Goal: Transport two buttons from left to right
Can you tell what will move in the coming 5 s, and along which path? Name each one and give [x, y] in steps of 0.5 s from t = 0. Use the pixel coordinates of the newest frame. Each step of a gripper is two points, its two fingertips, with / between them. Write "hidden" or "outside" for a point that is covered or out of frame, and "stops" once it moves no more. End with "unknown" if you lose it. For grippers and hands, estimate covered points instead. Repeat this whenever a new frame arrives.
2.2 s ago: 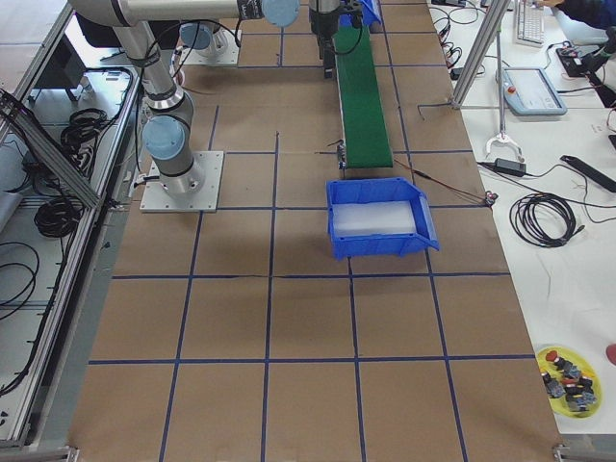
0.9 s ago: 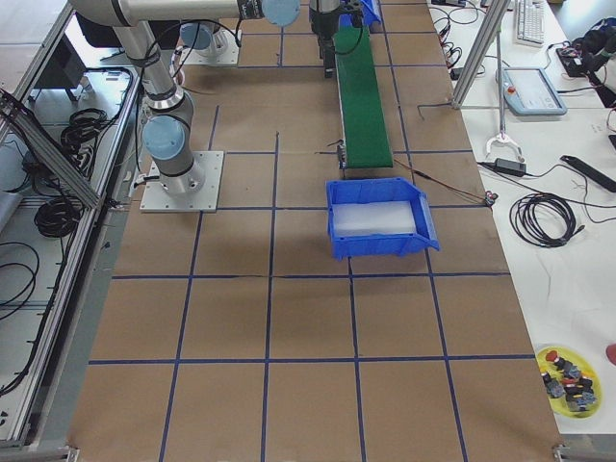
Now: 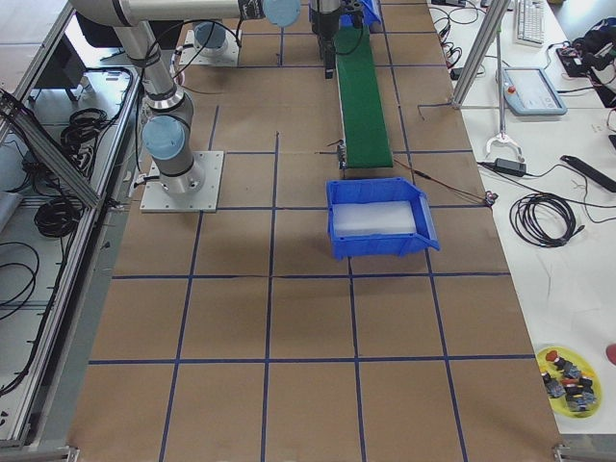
robot's left gripper: outside outside outside outside outside/[330, 7] [329, 4]/[329, 14] [329, 8]/[329, 18] [328, 10]/[328, 20] [326, 11]/[326, 16] [329, 8]/[329, 13] outside

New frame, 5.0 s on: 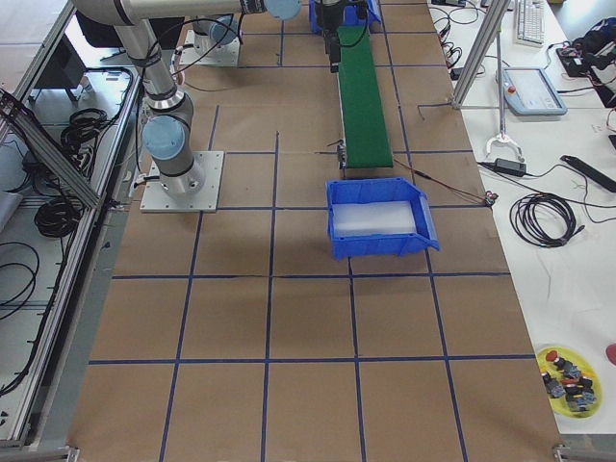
yellow-capped push button: hidden hidden hidden hidden hidden [355, 40] [356, 42] [356, 45] [356, 48] [357, 52] [357, 56]
robot's left gripper: outside outside outside [354, 14]/[353, 19] [356, 36]/[356, 41] [356, 37]/[356, 42] [360, 18]/[359, 29] outside/[362, 3] outside outside outside

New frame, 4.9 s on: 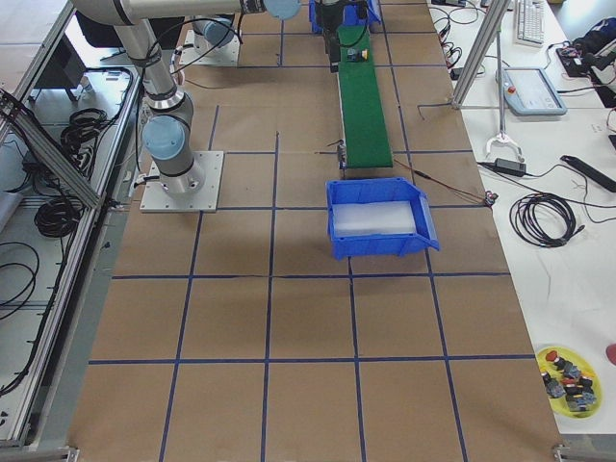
yellow-capped push button: [357, 55] [358, 59] [359, 62] [359, 65] [360, 68] [360, 72] [361, 76] [361, 80] [362, 83] [362, 87] [362, 91]
robot's left gripper: outside outside outside/[351, 6] [349, 7]/[349, 17] [350, 9]/[350, 20] [351, 9]/[351, 18] [353, 13]/[353, 16] [353, 2]/[353, 5] outside outside [358, 1]/[359, 5]
robot's right gripper: [330, 55]/[334, 72] [330, 55]/[334, 72] [330, 55]/[334, 72] [330, 55]/[334, 72] [330, 55]/[334, 72] [330, 55]/[334, 72] [329, 55]/[333, 73] [328, 56]/[333, 73] [328, 56]/[332, 74] [328, 62]/[332, 79] [341, 75]/[345, 93]

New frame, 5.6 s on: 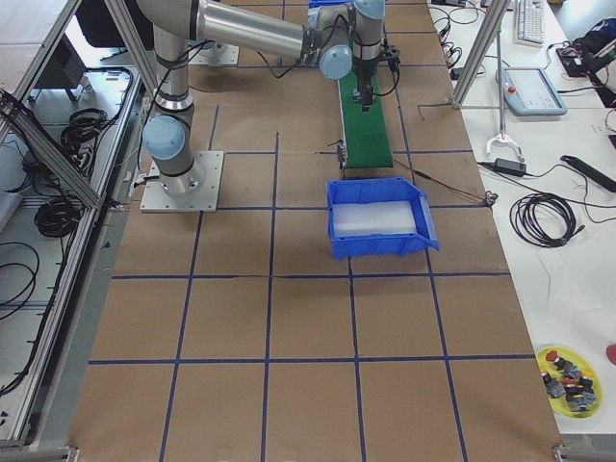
yellow-capped push button: [363, 95] [364, 100] [365, 104] [365, 108] [366, 111] [366, 115] [367, 119] [367, 123] [368, 125] [369, 125] [371, 148]
robot's left gripper: [358, 17]/[358, 21] [361, 28]/[361, 33] [359, 35]/[359, 40] [358, 34]/[358, 40] [359, 14]/[360, 26] outside/[346, 6] outside/[331, 5] stops
robot's right gripper: [360, 92]/[364, 110] [362, 98]/[366, 116] [360, 102]/[364, 120] [361, 103]/[365, 121] [365, 102]/[367, 121] [371, 105]/[373, 124] [365, 110]/[366, 129] [363, 117]/[364, 135] [368, 123]/[369, 133] [369, 122]/[370, 130] [374, 135]/[375, 144]

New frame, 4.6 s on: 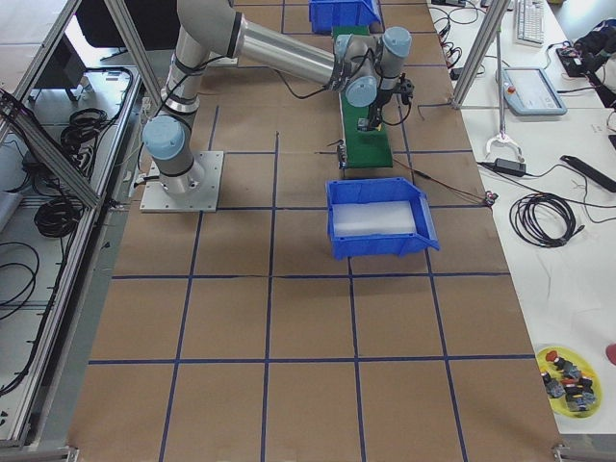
yellow-capped push button: [370, 125] [371, 153] [372, 180] [370, 205] [363, 216] [354, 220] stops
red-capped push button: hidden hidden hidden [360, 69] [361, 73] [362, 77] [362, 81] [363, 85] [363, 89] [364, 93] [364, 97]
robot's right gripper: [370, 121]/[370, 129] [374, 141]/[376, 151] [372, 179]/[376, 190] [369, 201]/[373, 212] [358, 214]/[362, 225] [351, 215]/[354, 226] [351, 212]/[356, 228] [363, 196]/[372, 221] [384, 154]/[390, 179] [379, 113]/[382, 135] [372, 87]/[374, 107]

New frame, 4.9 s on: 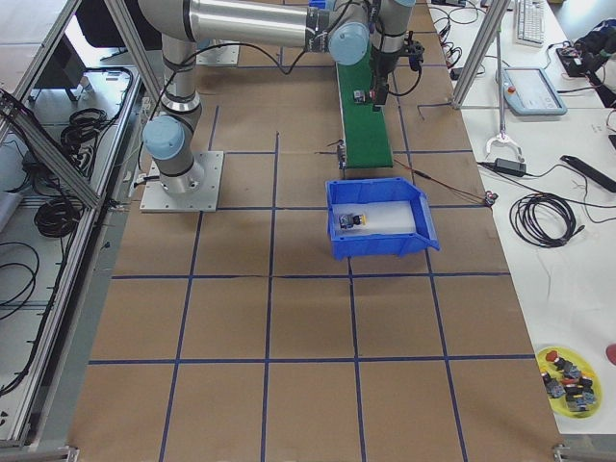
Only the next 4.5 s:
red-capped push button: [364, 96] [364, 100] [365, 104] [366, 108] [366, 112] [367, 116] [368, 120] [369, 123] [370, 123] [369, 130]
robot's right gripper: [374, 92]/[376, 112] [369, 77]/[370, 95] [367, 78]/[368, 97] [366, 87]/[367, 106] [366, 101]/[366, 119] [371, 106]/[369, 125] [370, 113]/[369, 130] [367, 120]/[366, 133] [367, 123]/[368, 131] [365, 132]/[366, 141]

